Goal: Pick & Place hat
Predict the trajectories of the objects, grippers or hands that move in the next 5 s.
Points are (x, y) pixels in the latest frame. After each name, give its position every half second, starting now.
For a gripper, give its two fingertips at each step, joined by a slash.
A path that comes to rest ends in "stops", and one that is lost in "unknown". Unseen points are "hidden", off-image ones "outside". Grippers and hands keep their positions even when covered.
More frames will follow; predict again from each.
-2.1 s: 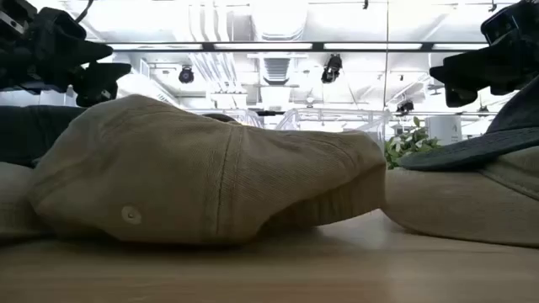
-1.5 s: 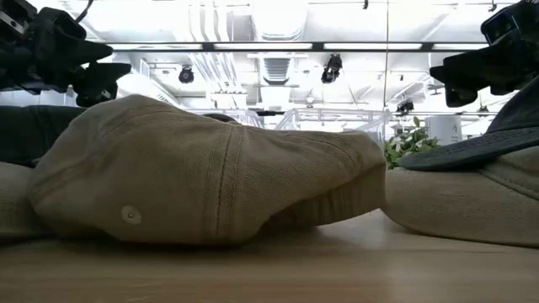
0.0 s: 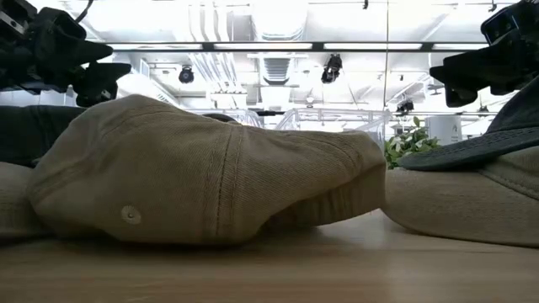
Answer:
robot's right gripper: (443, 64)/(431, 72) (443, 64)/(431, 71) (443, 64)/(431, 71) (443, 63)/(431, 71) (443, 63)/(431, 71) (443, 63)/(431, 70) (442, 61)/(432, 72) (442, 1)/(431, 18) (415, 21)/(410, 37) (367, 42)/(369, 54) (375, 84)/(390, 104)

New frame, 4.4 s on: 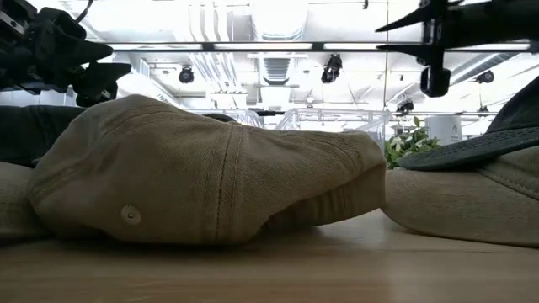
dark gray baseball cap: (497, 135) (497, 135) (497, 135) (497, 135) (497, 135) (496, 135) (490, 131) (460, 106) (359, 47) (326, 95) (329, 148)
robot's left gripper: (125, 71)/(109, 56) (125, 71)/(109, 56) (125, 71)/(109, 56) (124, 38)/(109, 17) (130, 16)/outside (146, 59)/(141, 37) (149, 69)/(145, 47) (149, 70)/(146, 48) (149, 68)/(145, 46) (150, 69)/(146, 47) (151, 73)/(148, 51)
robot's right gripper: (373, 34)/(373, 46) (371, 79)/(383, 95) (367, 100)/(387, 126) (424, 97)/(443, 116) (500, 90)/(534, 109) (477, 105)/(518, 127) outside outside outside (307, 66)/(307, 66) (317, 138)/(318, 139)

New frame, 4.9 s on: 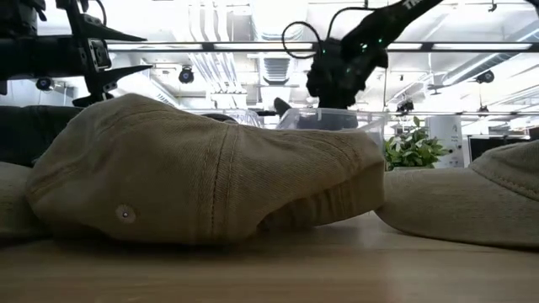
dark gray baseball cap: (328, 147) (329, 153) (330, 158) (331, 162) (333, 162) (334, 162) (335, 162) (335, 162) (335, 162) (347, 166) (350, 170)
dark gray baseball cap: (72, 139) (72, 139) (72, 139) (75, 138) (84, 135) (93, 132) (122, 109) (210, 77) (313, 87) (346, 127) (348, 133)
tan baseball cap: (200, 173) (200, 173) (200, 173) (195, 173) (182, 175) (170, 178) (173, 177) (179, 177) stops
clear plastic bin: (332, 154) (333, 154) (334, 154) (334, 154) (334, 154) (334, 154) (334, 154) (334, 154) (334, 154) (346, 153) (344, 152)
robot's left gripper: (151, 71)/(148, 50) (152, 77)/(151, 56) (120, 121)/(124, 98) (36, 130)/(36, 115) (12, 176)/(15, 163) (75, 156)/(78, 137) (117, 125)/(118, 104) (153, 16)/outside outside (167, 19)/outside (168, 20)/outside
robot's right gripper: (312, 131)/(312, 131) (322, 107)/(327, 117) (324, 64)/(330, 80) (283, 73)/(299, 97) (192, 115)/(214, 145) (170, 95)/(186, 122) (185, 106)/(191, 116) (230, 28)/(230, 29) (336, 47)/(337, 47) (353, 116)/(353, 117) (352, 111)/(358, 113)

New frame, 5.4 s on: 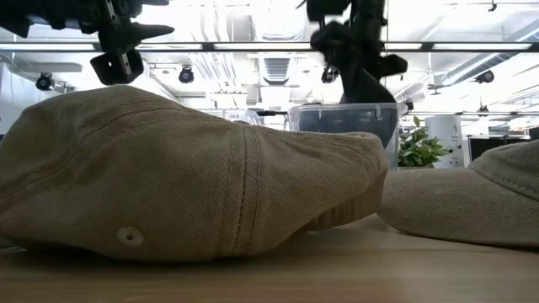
tan baseball cap: (179, 177) (179, 177) (178, 176) (170, 182) (180, 185) (205, 183) (233, 163) (262, 131) (291, 99) (235, 78) (186, 98)
robot's left gripper: (167, 21)/outside (143, 52)/(139, 31) (144, 115)/(143, 98) (154, 168)/(156, 156) (179, 162)/(181, 150) (188, 168)/(191, 158) (204, 157)/(206, 140) (199, 135)/(199, 131) (199, 57)/(199, 56) (189, 18)/(189, 18) (169, 38)/(169, 38)
robot's right gripper: (348, 100)/(359, 104) (337, 31)/(348, 46) (292, 91)/(308, 114) (254, 222)/(267, 229) (259, 224)/(266, 225) (271, 237)/(274, 235) (274, 238)/(275, 236) (269, 208)/(272, 207) (265, 48)/(270, 58) outside (319, 19)/(326, 25)

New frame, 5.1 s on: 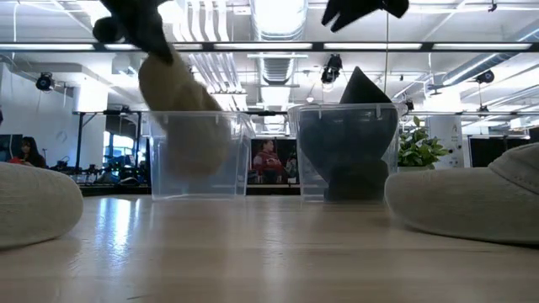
tan baseball cap: (185, 114) (190, 147) (188, 153) stops
tan baseball cap: (36, 204) (36, 204) (36, 204) (36, 204) (36, 204) (35, 200) (43, 199) (61, 193) (77, 177) (110, 135) (173, 74)
robot's left gripper: (169, 55)/(169, 55) (186, 90)/(189, 89) (172, 21)/(175, 11) outside outside outside outside outside (29, 227)/(26, 224) (73, 30)/(70, 15) outside
robot's right gripper: (323, 25)/(330, 30) (357, 65)/(367, 74) (335, 58)/(351, 88) (274, 102)/(292, 131) (189, 138)/(209, 169) (121, 132)/(143, 164) (107, 151)/(131, 180) (108, 134)/(130, 173) (111, 130)/(128, 163) (142, 82)/(143, 83) (195, 5)/(195, 5)

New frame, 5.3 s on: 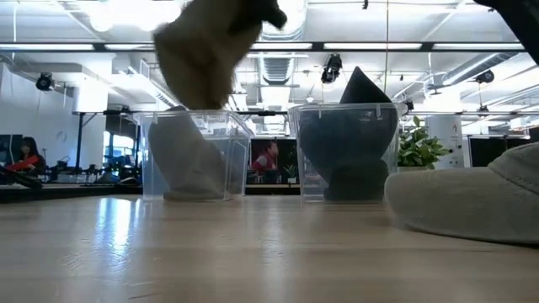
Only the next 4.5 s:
tan baseball cap: (209, 49) (246, 84) (240, 51) (287, 47) (350, 54) (386, 62) (316, 80) (271, 162) (251, 178) (232, 175)
robot's left gripper: outside outside outside outside outside outside outside outside outside (135, 35)/(135, 35)
robot's right gripper: (228, 33)/(228, 33) (281, 74)/(280, 73) (278, 28)/(277, 27) outside outside outside outside outside outside (260, 102)/(254, 126)

